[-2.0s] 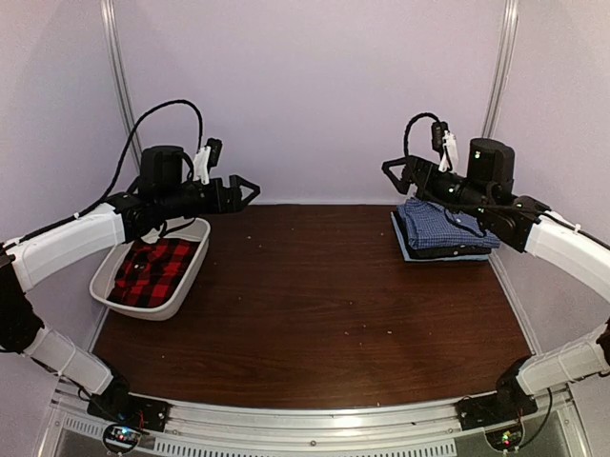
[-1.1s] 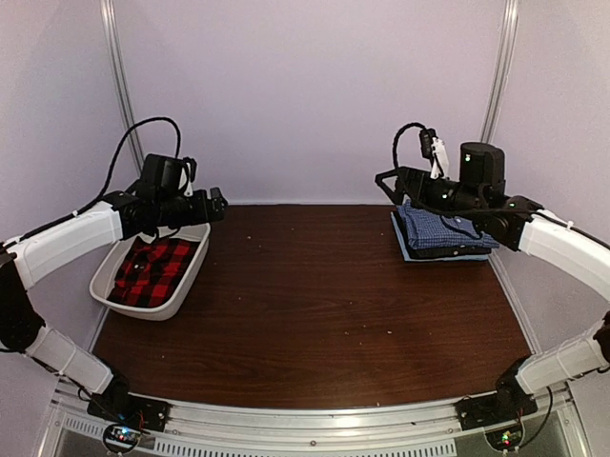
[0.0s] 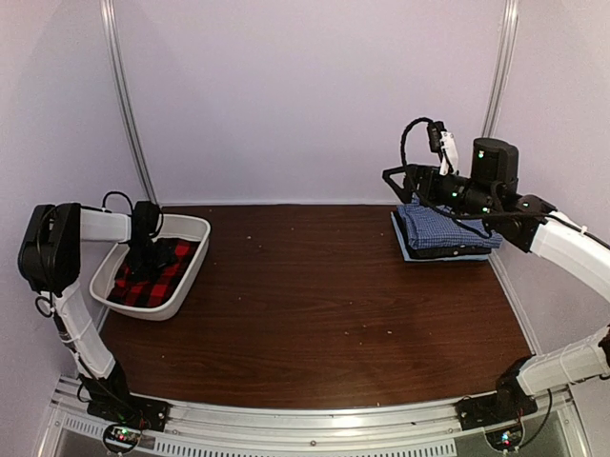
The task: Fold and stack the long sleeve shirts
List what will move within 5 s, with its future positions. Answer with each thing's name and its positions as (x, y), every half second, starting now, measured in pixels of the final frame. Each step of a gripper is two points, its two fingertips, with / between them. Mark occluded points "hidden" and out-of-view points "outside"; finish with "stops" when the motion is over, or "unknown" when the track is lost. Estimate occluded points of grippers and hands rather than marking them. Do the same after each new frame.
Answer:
red and black plaid shirt: (153, 272) (153, 269) (156, 257) (217, 206) (296, 177) (328, 287) (328, 287) (328, 287) (325, 285) (316, 273) (315, 289)
left gripper: (160, 272)/(172, 261) (158, 266)/(162, 262) (162, 231)/(164, 227) (220, 183)/(221, 178) (299, 161)/(299, 156) (325, 300)/(329, 294) (301, 267)/(303, 261) (301, 276)/(303, 267) (297, 271)/(298, 267) (278, 234)/(278, 230) (273, 224)/(273, 221)
right gripper: (382, 176)/(383, 171) (381, 176)/(382, 171) (380, 178)/(381, 173) (379, 178)/(380, 173) (380, 179)/(381, 174) (382, 213)/(383, 208) (367, 260)/(367, 255) (368, 281)/(367, 274) (356, 293)/(354, 288) (297, 294)/(295, 289) (265, 308)/(263, 303)

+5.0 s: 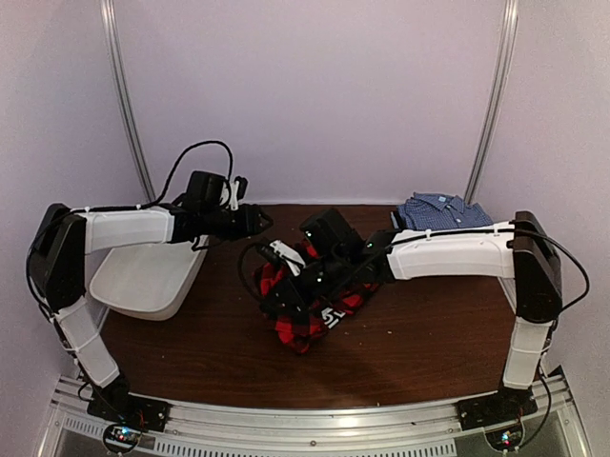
red and black plaid shirt: (315, 290) (316, 294) (316, 294) (316, 293) (316, 292) (316, 292) (316, 292) (317, 291) (322, 283) (327, 273) (321, 287)
left gripper: (273, 224)/(273, 220) (296, 268)/(298, 262) (324, 293)/(329, 283) (311, 296)/(316, 289) (297, 298)/(302, 292) (280, 290)/(282, 283) (280, 288)/(281, 283) (282, 296)/(284, 292) (279, 279)/(280, 275) (286, 218)/(287, 214) (301, 201)/(300, 197)
right gripper: (263, 309)/(260, 304) (290, 257)/(289, 251) (330, 258)/(328, 249) (329, 268)/(326, 259) (327, 278)/(323, 269) (321, 286)/(317, 280) (320, 286)/(318, 282) (332, 270)/(329, 265) (361, 274)/(358, 269) (378, 300)/(375, 294) (335, 275)/(331, 266)

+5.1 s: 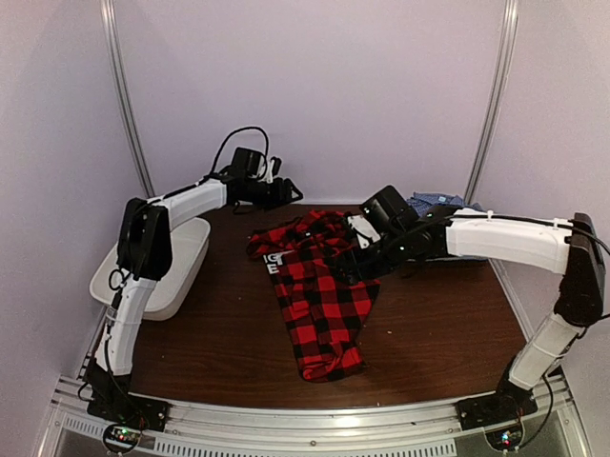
red and black plaid shirt: (320, 288) (320, 288) (321, 289) (325, 291) (333, 301) (340, 306) (339, 307) (338, 309) stops
left gripper: (303, 198)/(302, 194) (271, 211)/(271, 207) (269, 251)/(272, 244) (289, 264)/(291, 259) (302, 270)/(304, 266) (311, 281)/(313, 276) (311, 292)/(314, 286) (304, 298)/(307, 293) (299, 297)/(302, 292) stops
right gripper: (329, 271)/(325, 262) (304, 270)/(300, 261) (323, 276)/(320, 271) (366, 294)/(363, 289) (391, 329)/(388, 323) (391, 323)/(387, 315) (374, 322)/(371, 314) (364, 354)/(360, 347) (376, 364)/(373, 359) (380, 342)/(376, 334) (365, 310)/(360, 300)

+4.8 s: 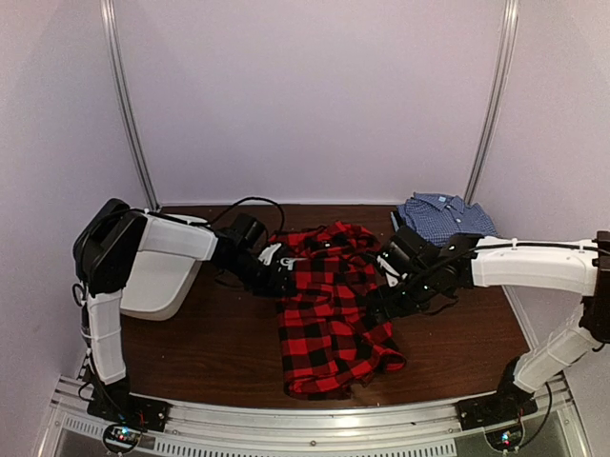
red and black plaid shirt: (335, 312) (335, 313) (335, 313) (335, 313) (335, 313) (335, 313) (335, 313) (335, 312) (328, 301) (319, 290) (319, 289)
left gripper: (296, 294)/(299, 289) (299, 291)/(304, 285) (302, 287)/(308, 280) (316, 294)/(322, 286) (316, 292)/(321, 286) (311, 291)/(315, 287) (307, 288)/(310, 284) (296, 271)/(298, 267) (246, 194)/(247, 190) (193, 144)/(193, 139) (207, 149)/(207, 144)
right gripper: (367, 316)/(362, 306) (361, 301)/(357, 291) (355, 287)/(352, 277) (351, 285)/(349, 276) (343, 289)/(339, 280) (332, 286)/(329, 280) (337, 284)/(334, 280) (340, 278)/(337, 274) (383, 202)/(380, 198) (451, 146)/(448, 143) (458, 136)/(455, 132)

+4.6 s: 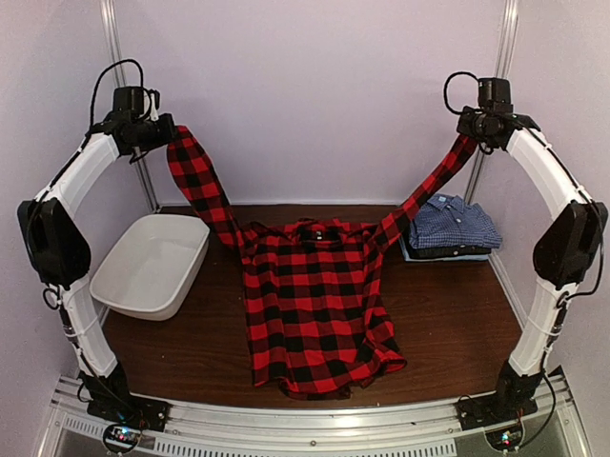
red and black plaid shirt: (317, 288) (320, 289) (322, 291) (322, 298) (320, 299) (321, 300) (321, 300) (321, 300) (320, 301) (316, 304) (313, 308)
left gripper: (182, 133)/(182, 129) (213, 153)/(213, 148) (243, 172)/(243, 167) (234, 239)/(235, 235) (221, 286)/(223, 280) (217, 283)/(222, 275) (219, 267)/(224, 259) (248, 277)/(253, 270) (253, 302)/(256, 297) (237, 309)/(240, 306) (226, 313)/(229, 309)
right gripper: (464, 135)/(461, 131) (457, 137)/(454, 132) (449, 138)/(447, 133) (403, 237)/(401, 232) (423, 291)/(420, 285) (402, 273)/(399, 264) (369, 286)/(365, 278) (357, 298)/(353, 290) (361, 308)/(358, 302) (375, 318)/(372, 313) (395, 327)/(393, 322)

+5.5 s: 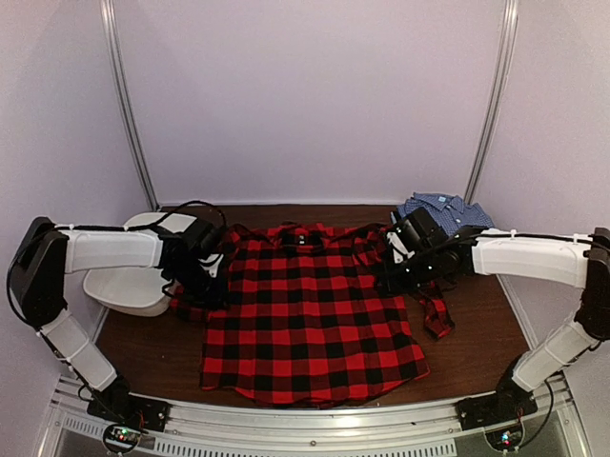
left gripper: (224, 309)/(230, 304) (266, 259)/(271, 252) (278, 251)/(282, 245) (269, 276)/(273, 271) (265, 275)/(269, 270) (267, 273)/(271, 268) (290, 234)/(293, 227) (276, 218)/(277, 213) (280, 216)/(282, 211) (287, 200)/(287, 196) (297, 177)/(297, 173)
right gripper: (376, 290)/(373, 282) (324, 253)/(322, 244) (321, 247)/(319, 240) (318, 232)/(317, 227) (320, 199)/(320, 195) (317, 187)/(317, 181) (325, 231)/(326, 224) (330, 277)/(330, 272) (335, 317)/(332, 311) (336, 337)/(334, 331) (367, 262)/(366, 254)

